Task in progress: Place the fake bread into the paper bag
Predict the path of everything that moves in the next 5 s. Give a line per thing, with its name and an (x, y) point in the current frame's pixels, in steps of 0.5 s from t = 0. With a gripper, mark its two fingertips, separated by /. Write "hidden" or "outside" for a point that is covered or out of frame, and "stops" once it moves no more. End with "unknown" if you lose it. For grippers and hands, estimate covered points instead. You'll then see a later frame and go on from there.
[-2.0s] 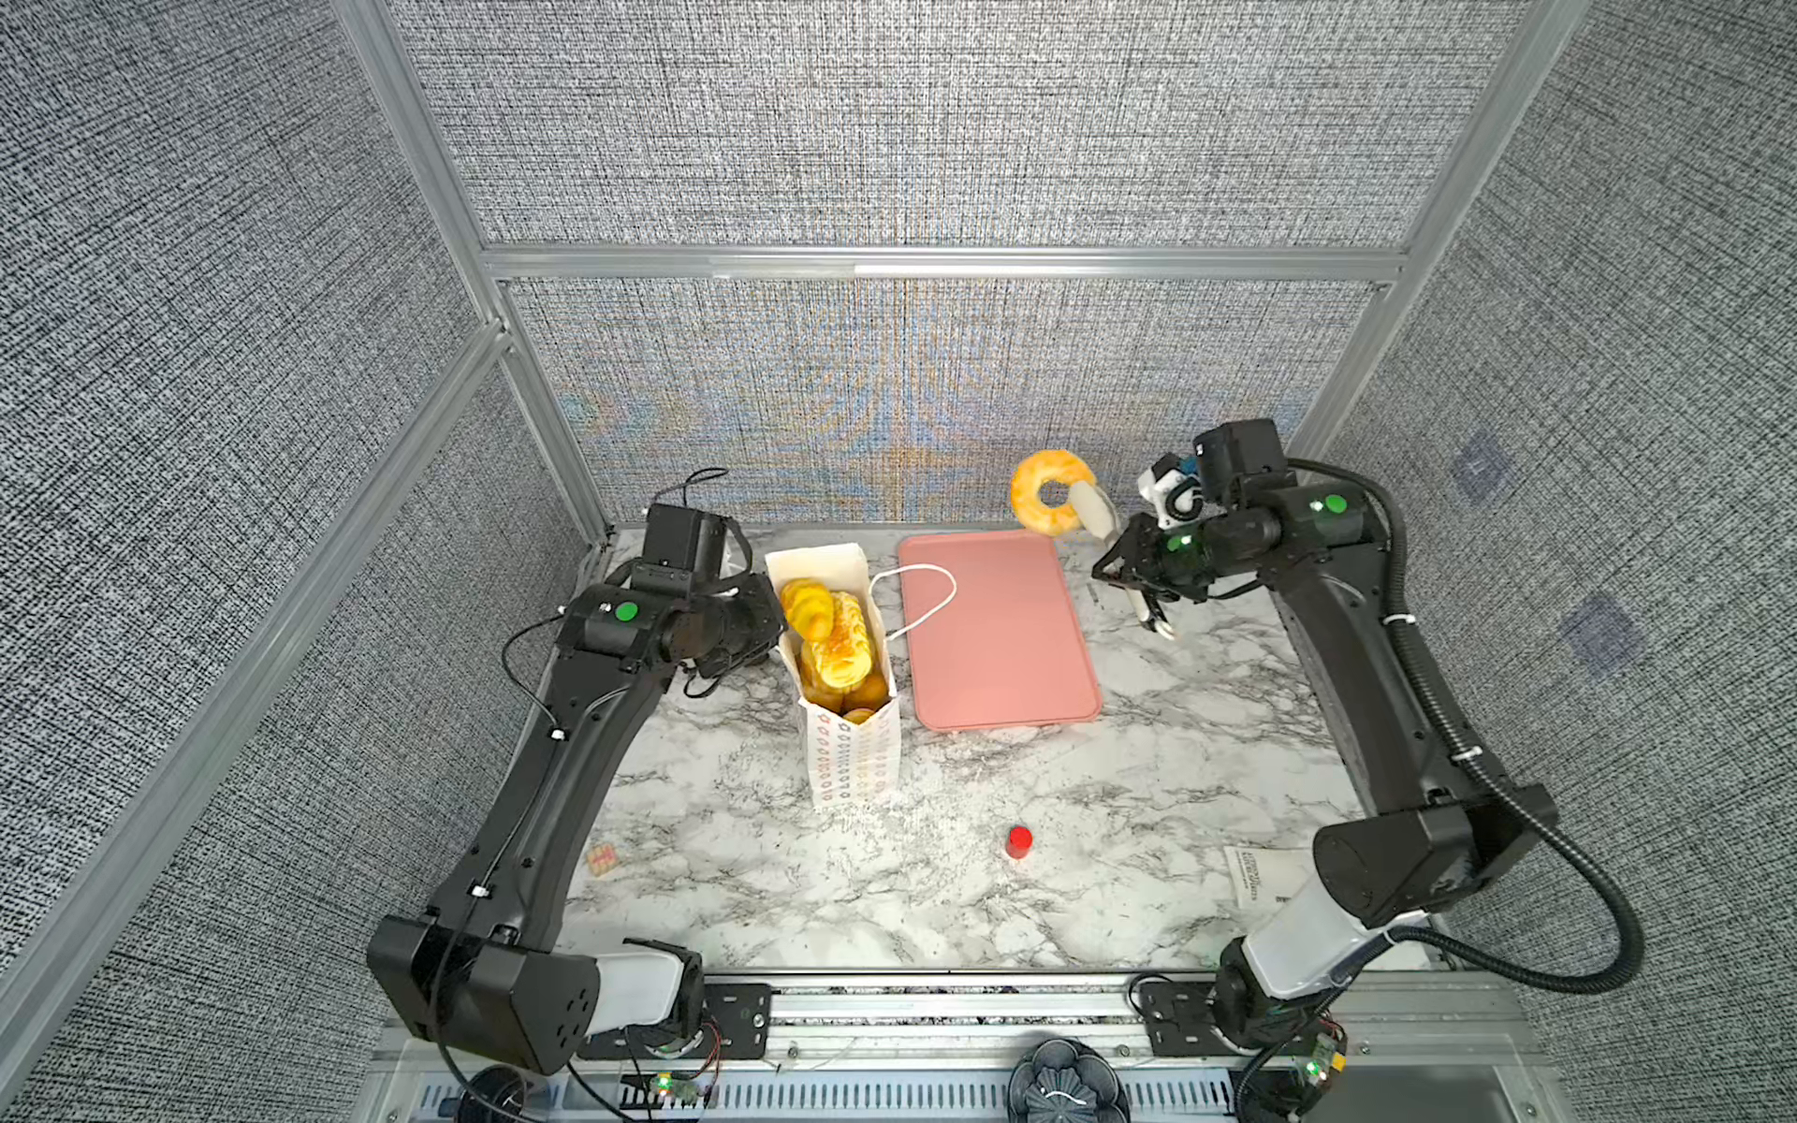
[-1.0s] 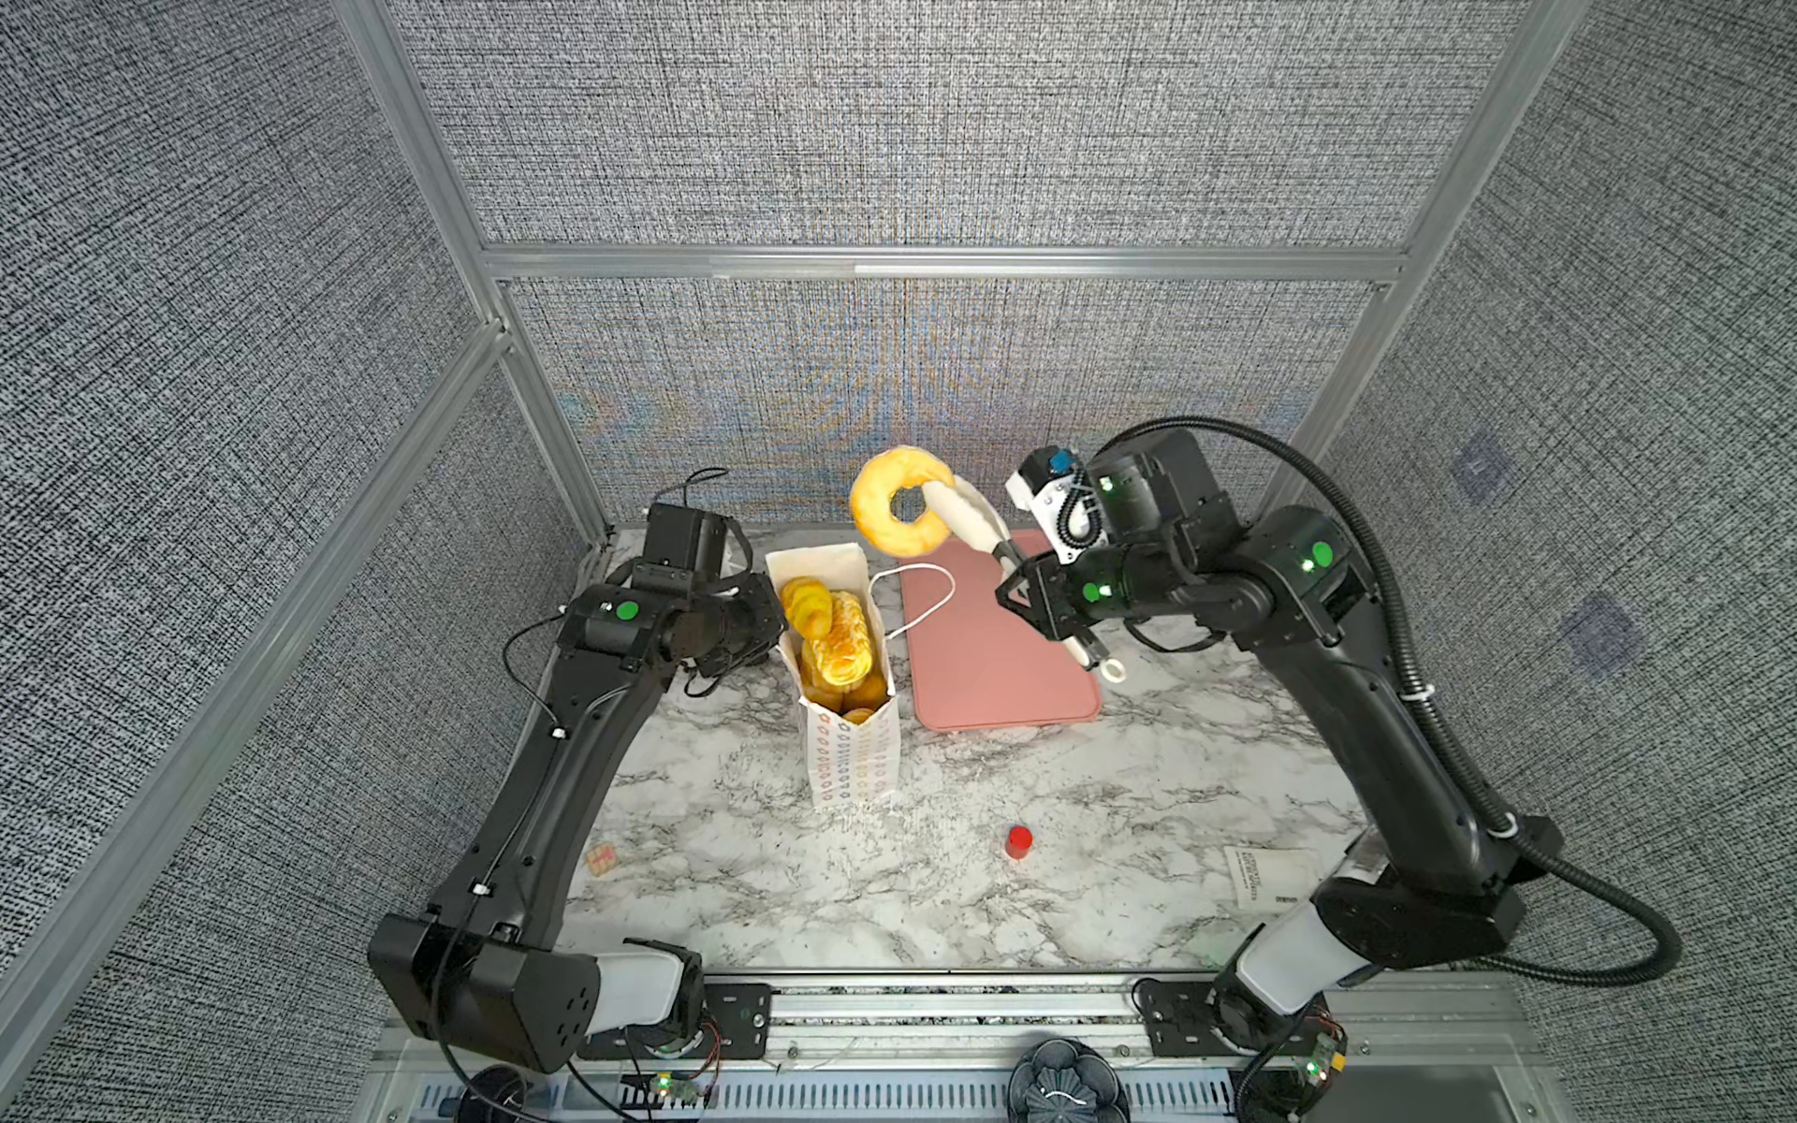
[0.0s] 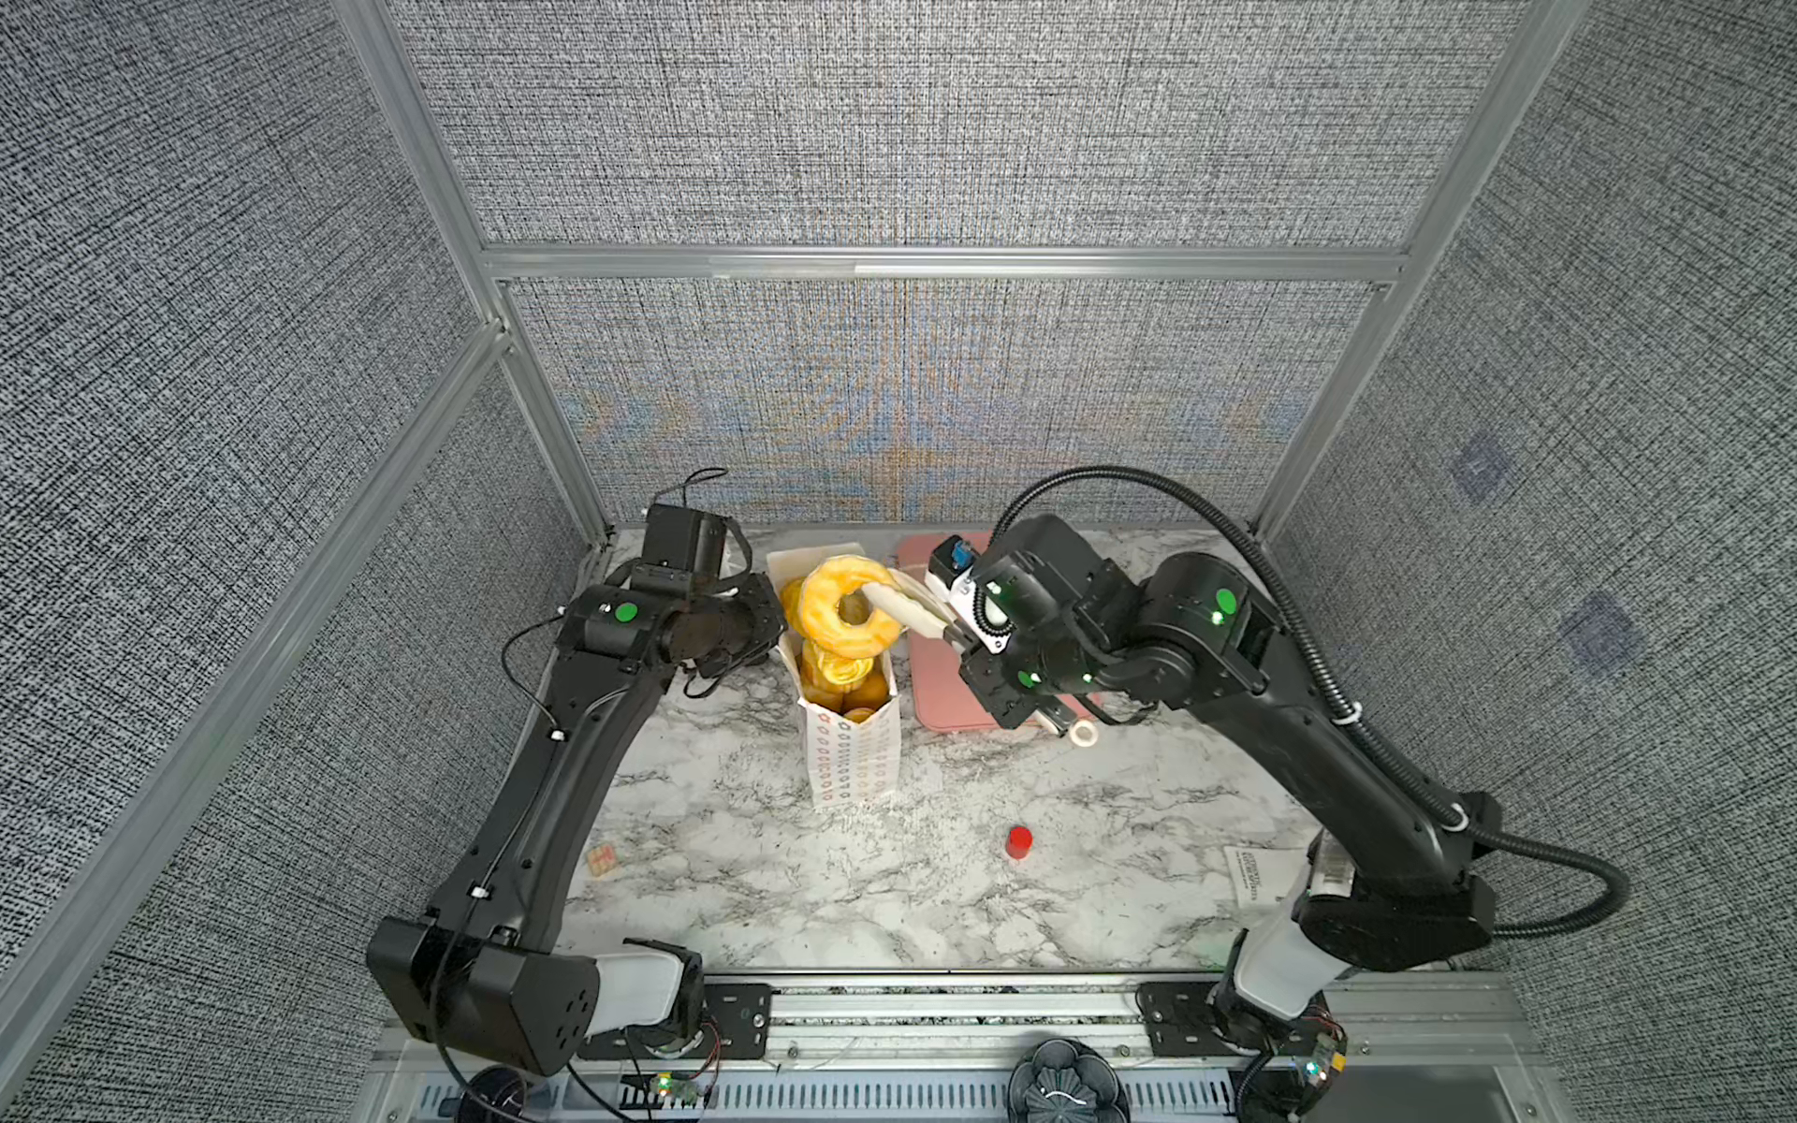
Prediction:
ring-shaped fake bread: (848, 606) (850, 636) (846, 658) (836, 666) (820, 674) stops
white-tipped metal tongs: (971, 654) (968, 678) (957, 698) (961, 682) (968, 664) (1001, 633) (1059, 603) (1110, 606) (1146, 628) (1181, 650) (1184, 663)
robot's left gripper: (779, 626)/(780, 626) (779, 627)/(780, 626) (779, 628)/(779, 628) (778, 629)/(779, 628) (774, 630)/(782, 625) (751, 641)/(799, 611) (695, 616)/(768, 576) (594, 652)/(670, 597) (607, 719)/(672, 659) (584, 741)/(644, 676) (565, 731)/(634, 677)
robot's right gripper: (965, 672)/(982, 657) (966, 693)/(982, 678) (957, 706)/(972, 689) (944, 723)/(975, 684) (943, 700)/(979, 665) (971, 663)/(1012, 638) (1030, 629)/(1073, 616) (1102, 613)/(1143, 615) (1147, 639)/(1184, 651) (1159, 681)/(1195, 694) (1160, 675)/(1198, 685)

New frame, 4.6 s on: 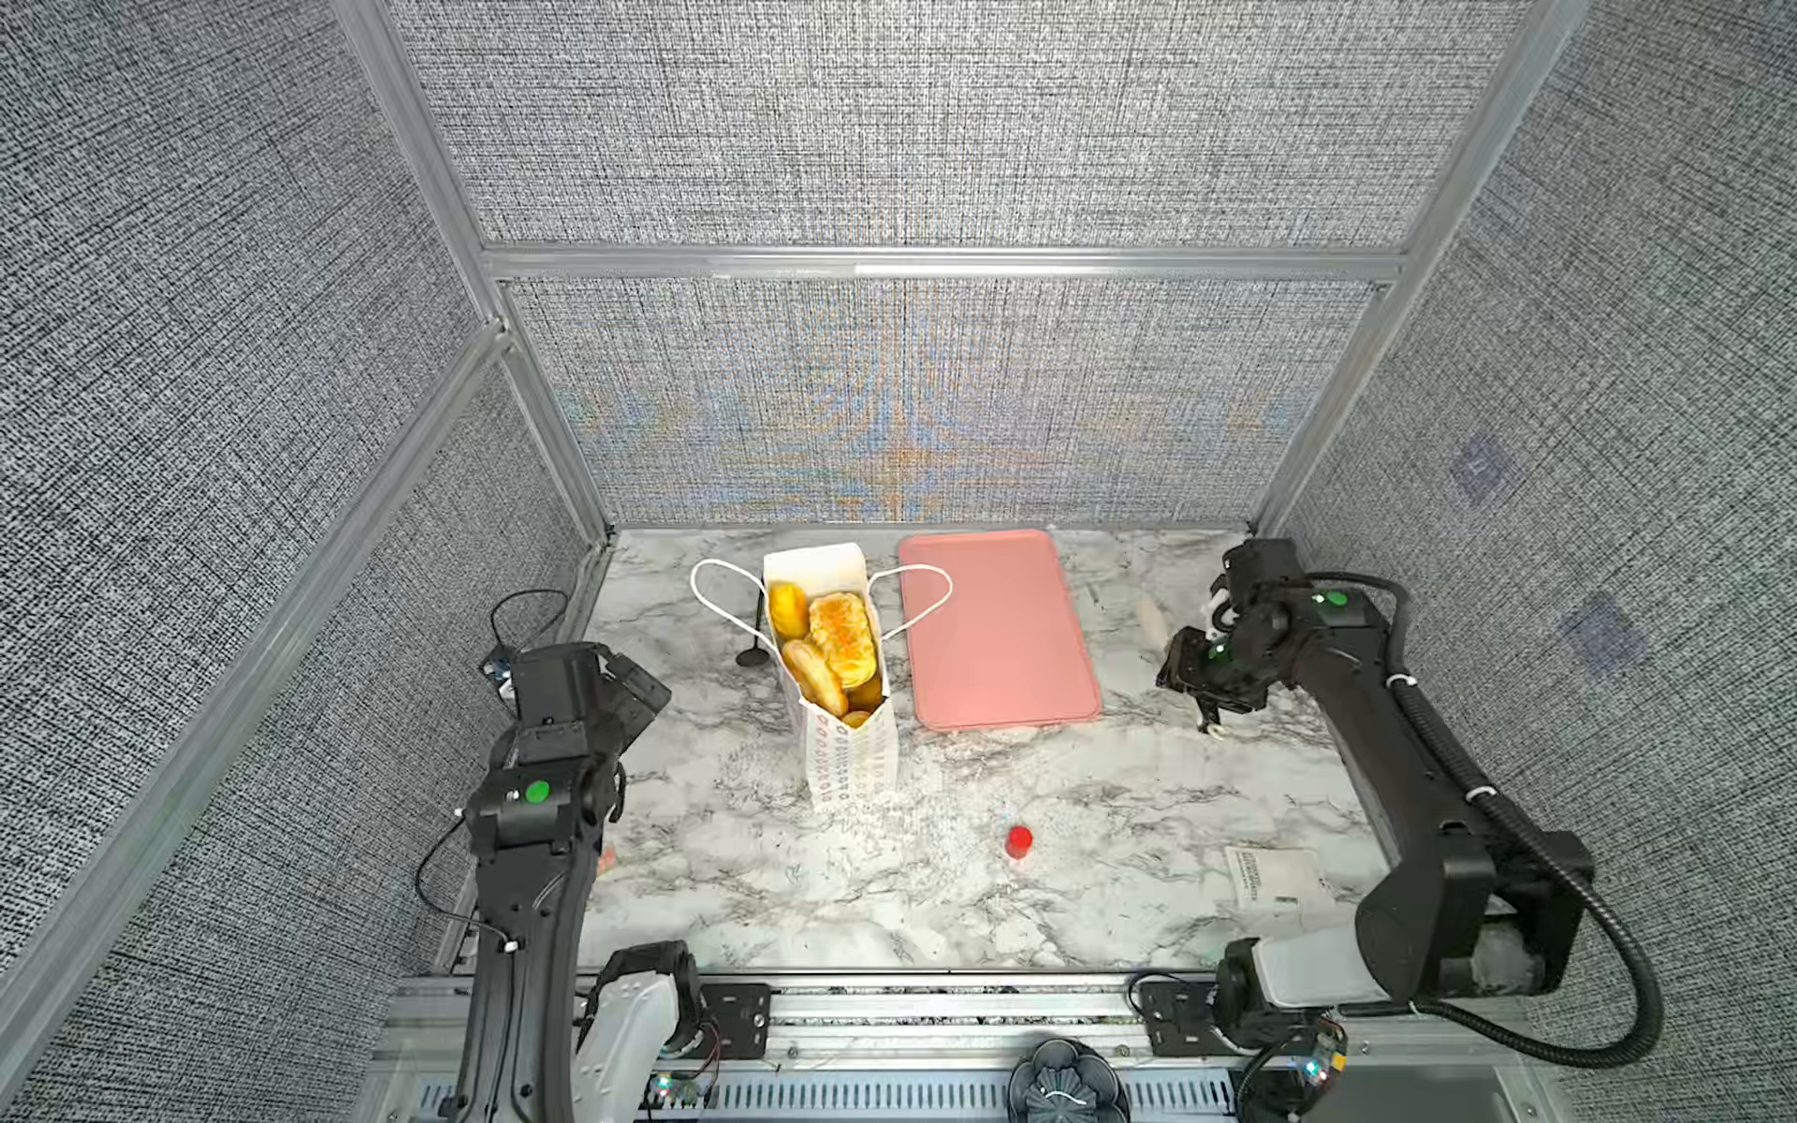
white-tipped metal tongs: (1188, 654) (1183, 665) (1178, 677) (1174, 688) (1171, 699) stops
robot's left gripper: (575, 740)/(635, 676) (569, 734)/(638, 682) (590, 736)/(655, 687) (595, 743)/(656, 691) (595, 744)/(657, 692) (596, 744)/(658, 692) (589, 734)/(654, 685) (581, 711)/(654, 675) (602, 703)/(672, 677) (627, 701)/(696, 683) (646, 684)/(714, 673)
robot's right gripper: (1158, 681)/(1195, 694) (1159, 678)/(1197, 687) (1151, 696)/(1187, 701) (1148, 710)/(1189, 714) (1144, 715)/(1194, 721) (1140, 724)/(1208, 733) (1154, 706)/(1224, 717) (1211, 659)/(1288, 683) (1164, 685)/(1238, 694) (1123, 693)/(1191, 690) (1133, 678)/(1203, 680)

